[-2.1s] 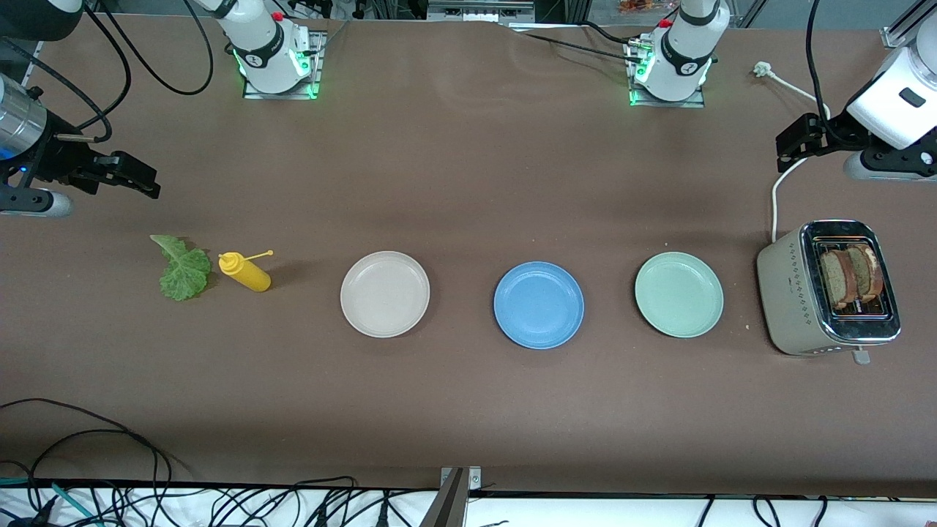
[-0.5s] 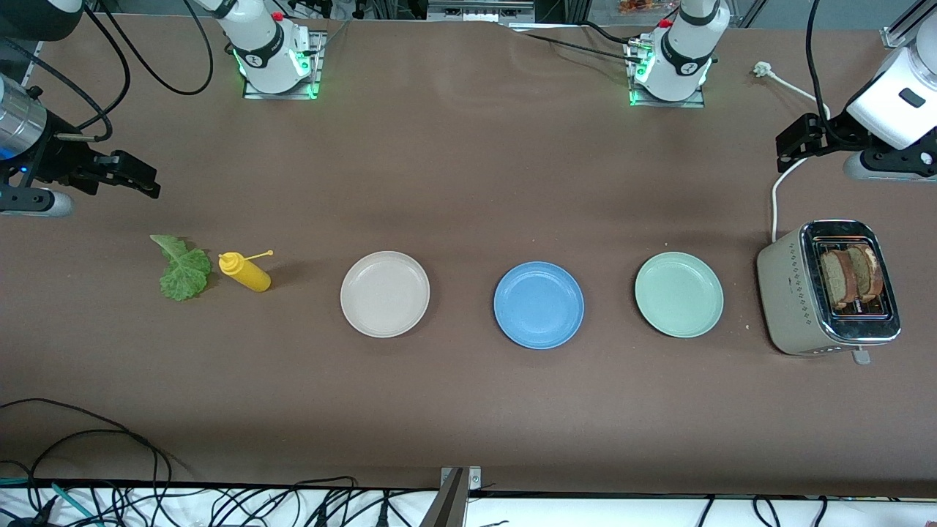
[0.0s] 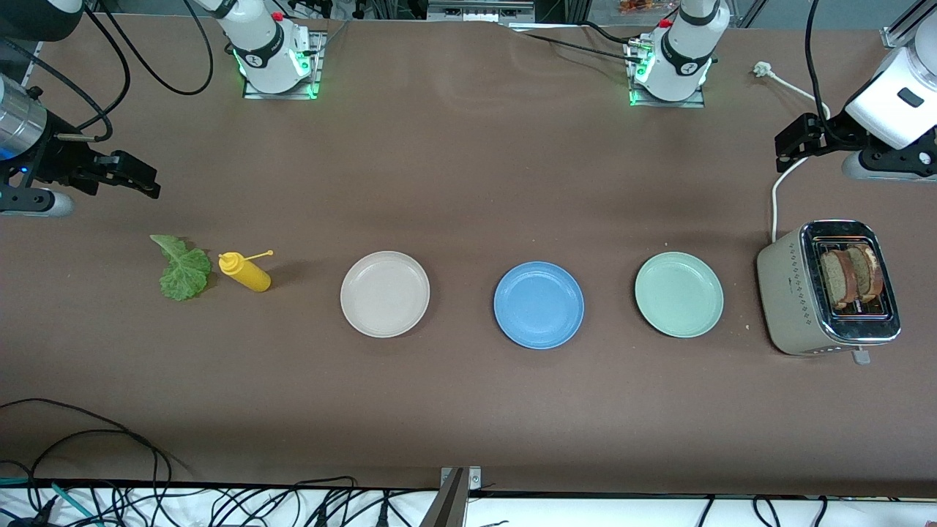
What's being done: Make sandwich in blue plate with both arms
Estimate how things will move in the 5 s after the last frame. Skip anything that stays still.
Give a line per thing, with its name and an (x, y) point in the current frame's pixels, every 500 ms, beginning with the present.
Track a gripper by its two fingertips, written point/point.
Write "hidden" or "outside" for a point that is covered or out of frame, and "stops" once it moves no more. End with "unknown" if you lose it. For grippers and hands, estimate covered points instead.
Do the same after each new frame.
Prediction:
robot's left gripper: (781, 166)/(846, 169) (780, 166)/(846, 169) (780, 166)/(846, 169) (781, 166)/(847, 169) (770, 168)/(835, 173) (770, 174)/(834, 179) (784, 191)/(847, 194) (820, 208)/(884, 213) (801, 254)/(858, 259) (802, 261)/(854, 264) (807, 261)/(857, 264)

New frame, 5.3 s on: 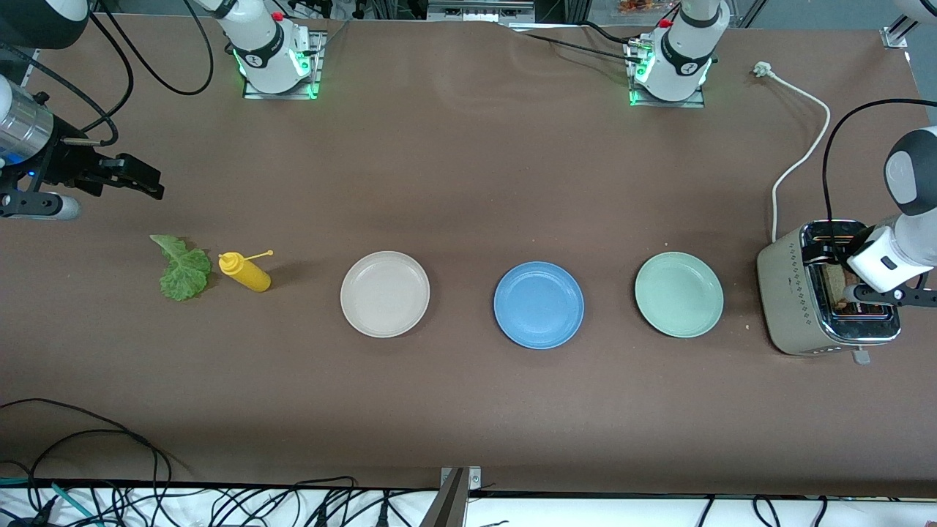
brown bread slice: (839, 278) (840, 280) (843, 281) (841, 283) (804, 285) (724, 280) (630, 273) (549, 269) (530, 283) (520, 291) (518, 294)
robot's left gripper: (807, 261)/(852, 265) (825, 263)/(836, 265) (832, 268)/(839, 268) (857, 262)/(862, 263) (833, 260)/(838, 261) (730, 267)/(734, 268) (632, 248)/(635, 248) (555, 253)/(558, 254) (537, 269)/(540, 270) (529, 276)/(532, 276) (526, 278)/(529, 279)

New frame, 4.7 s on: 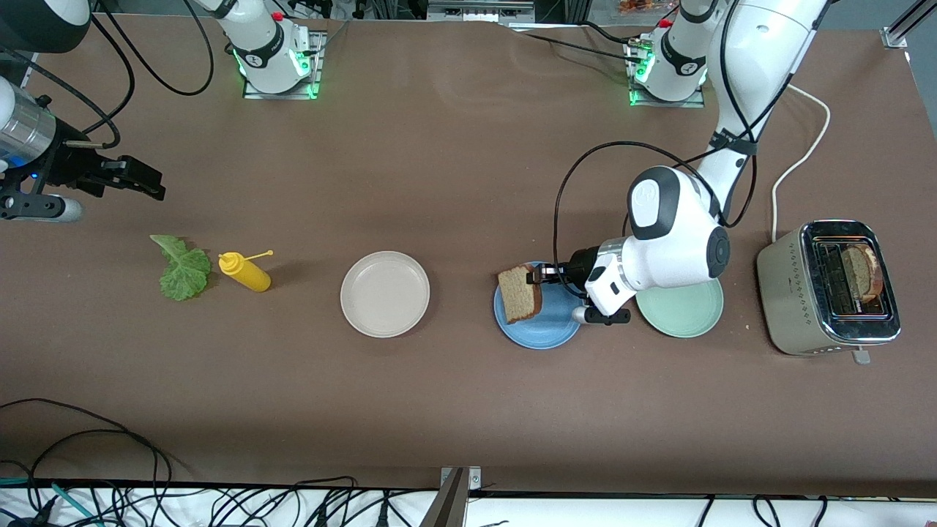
brown bread slice: (518, 294) (519, 294) (523, 298) (535, 301) (541, 305) stops
robot's left gripper: (527, 278)/(530, 278) (526, 279)/(529, 279) (534, 284)/(538, 285) (545, 298)/(566, 300) (569, 309)/(596, 310) (602, 306)/(631, 307) (680, 274)/(725, 287) (747, 233)/(801, 245) (782, 179)/(841, 189) (795, 173)/(856, 182) (811, 161)/(875, 170)
robot's right gripper: (103, 192)/(160, 195) (103, 192)/(160, 195) (103, 192)/(160, 195) (103, 192)/(160, 195) (104, 192)/(160, 195) (104, 193)/(160, 195) (85, 222)/(141, 216) (78, 249)/(130, 245) (92, 261)/(138, 261) (118, 264)/(160, 261) (143, 264)/(182, 256)

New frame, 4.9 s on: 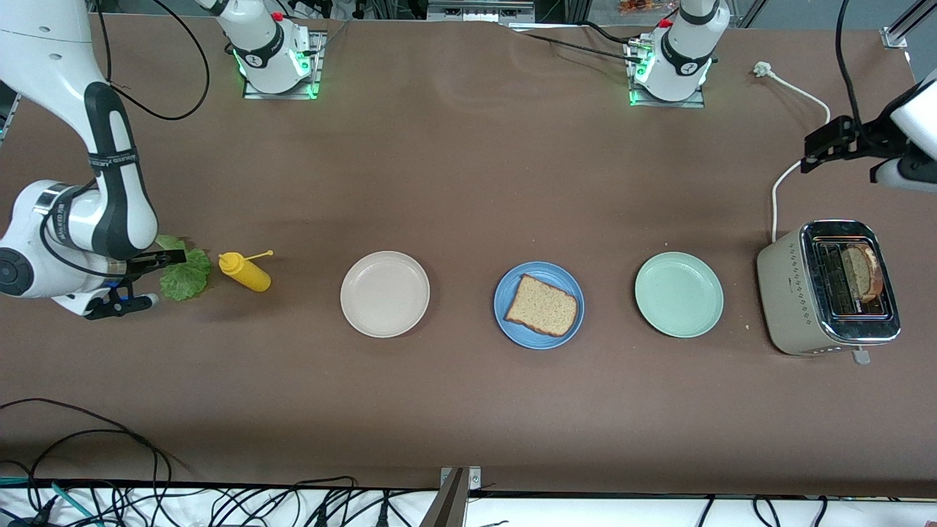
green lettuce leaf: (183, 268) (183, 268) (183, 268) (182, 269) (174, 268) (176, 262) (204, 251) (232, 239) (295, 238) (405, 251) (478, 262)
robot's left gripper: (805, 167)/(868, 176) (826, 154)/(893, 162) (818, 158)/(883, 166) stops
robot's right gripper: (139, 266)/(179, 259) (149, 263)/(186, 253) (153, 264)/(188, 253) (169, 260)/(181, 256) (171, 260)/(173, 260) (151, 251)/(153, 250) (139, 233)/(141, 232) (192, 211)/(194, 210) (297, 226)/(299, 225) (414, 233)/(417, 232) (495, 242)/(497, 242)

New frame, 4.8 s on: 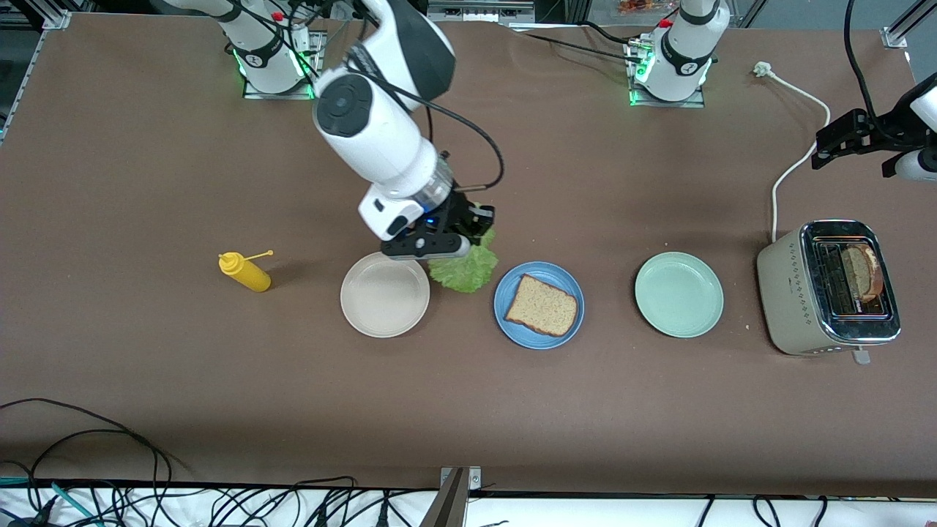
green lettuce leaf: (464, 259) (498, 266) (526, 277) (531, 285) (527, 296) (526, 300) (527, 306) stops
robot's left gripper: (816, 163)/(881, 170) (816, 163)/(881, 170) (816, 164)/(880, 171) (815, 166)/(880, 173) (815, 167)/(879, 174) (815, 167)/(879, 174) (815, 167)/(879, 174) (815, 167)/(879, 175) (814, 167)/(878, 175) (836, 163)/(904, 170) (818, 175)/(881, 183)
robot's right gripper: (473, 241)/(475, 241) (520, 240)/(522, 240) (536, 267)/(538, 267) (543, 276)/(545, 277) (539, 287)/(541, 287) (535, 292)/(537, 293) (527, 290)/(546, 294) (518, 284)/(547, 292) (434, 262)/(478, 269) (272, 239)/(322, 234) (173, 223)/(233, 215)

